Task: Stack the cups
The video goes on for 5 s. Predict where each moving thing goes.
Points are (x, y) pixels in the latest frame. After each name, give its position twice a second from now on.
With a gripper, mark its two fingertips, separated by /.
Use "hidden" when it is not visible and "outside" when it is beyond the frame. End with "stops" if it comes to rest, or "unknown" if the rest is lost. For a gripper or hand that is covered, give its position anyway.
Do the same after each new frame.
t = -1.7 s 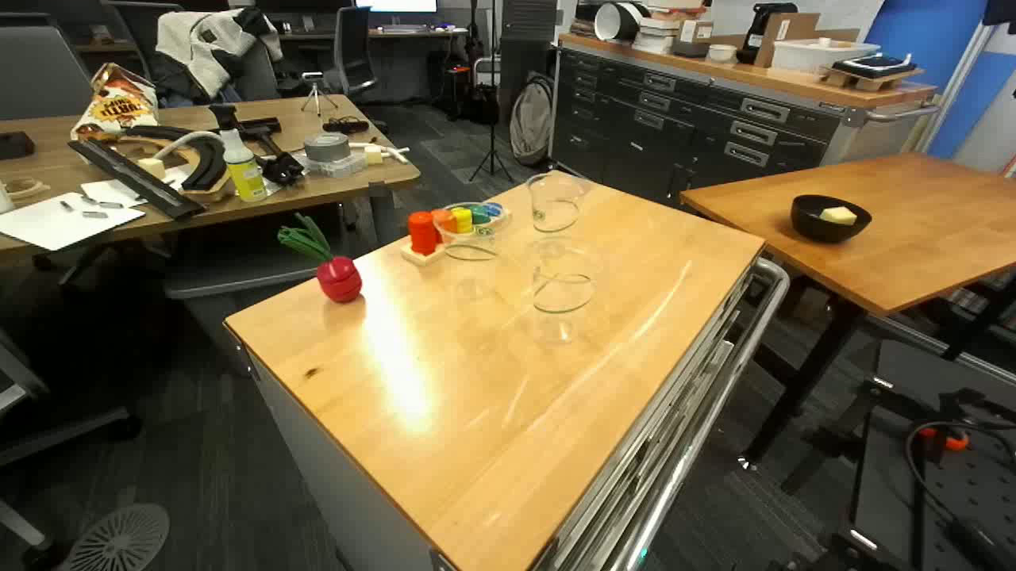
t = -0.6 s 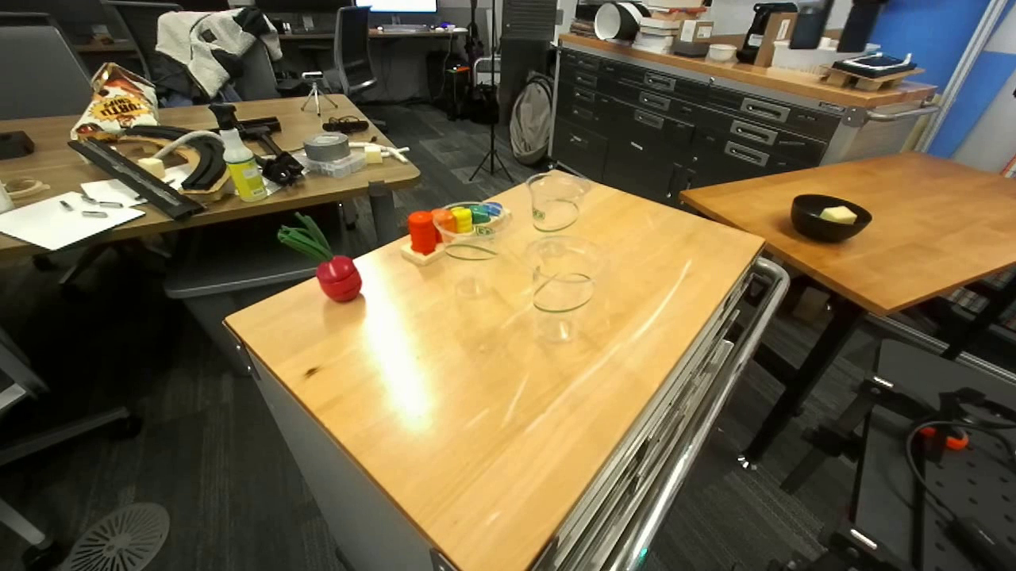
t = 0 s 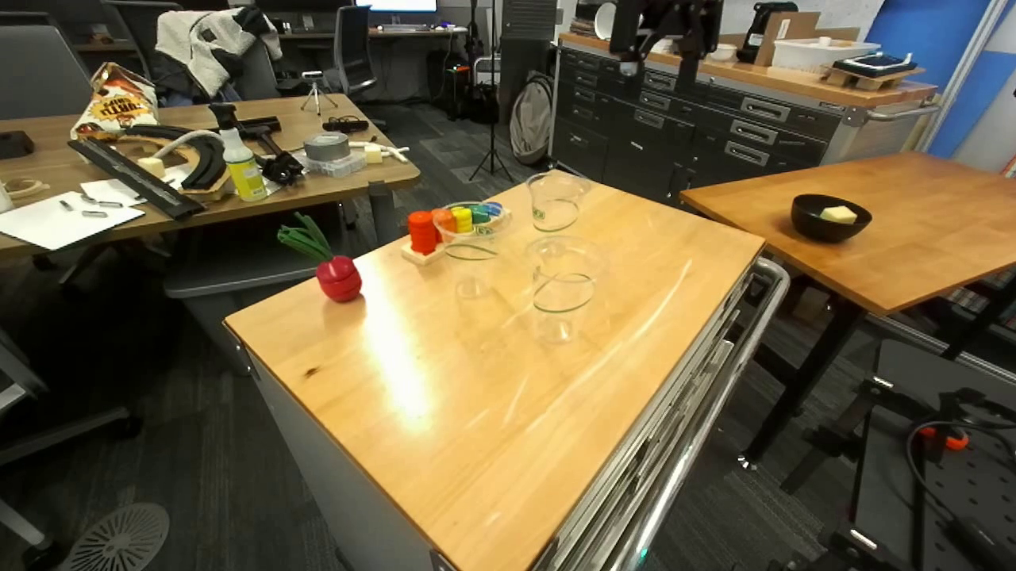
clear plastic cup with green stripe: (556, 213) (556, 213) (553, 212) (551, 211) (547, 208) (550, 163) (580, 108) (607, 169) (593, 220) (579, 262) (579, 292)
gripper: (684, 96)/(635, 101) (621, 139)/(575, 147) (611, 184)/(568, 195) (590, 198)/(570, 203) (571, 194)/(568, 194) (568, 152)/(565, 152) (617, 74)/(613, 73) (652, 145)/(648, 144) (620, 208)/(617, 208) (614, 218)/(605, 219) (634, 218)/(595, 223)

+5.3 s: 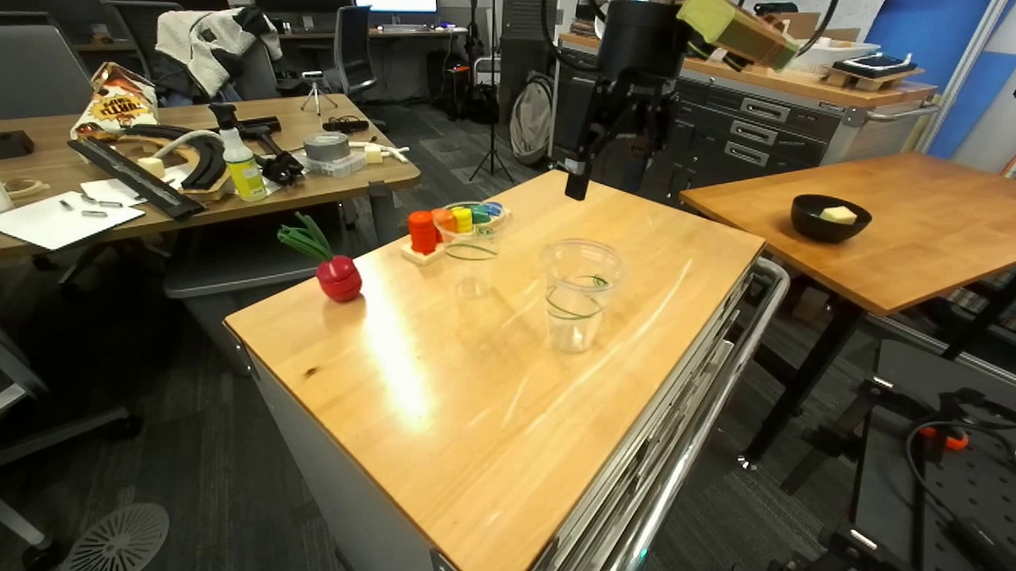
clear plastic cup with green stripe: (472, 254) (472, 254) (474, 252) (483, 247) (492, 229) (533, 132) (629, 66) (630, 130) (611, 194) (612, 226) (594, 261)
gripper: (626, 194)/(576, 202) (562, 202)/(511, 219) (518, 201)/(470, 214) (522, 235)/(507, 240) (512, 235)/(508, 236) (563, 129)/(559, 130) (669, 46)/(664, 46) (659, 135)/(655, 135) (637, 198)/(632, 199) (637, 226)/(633, 227) (629, 241)/(609, 249)

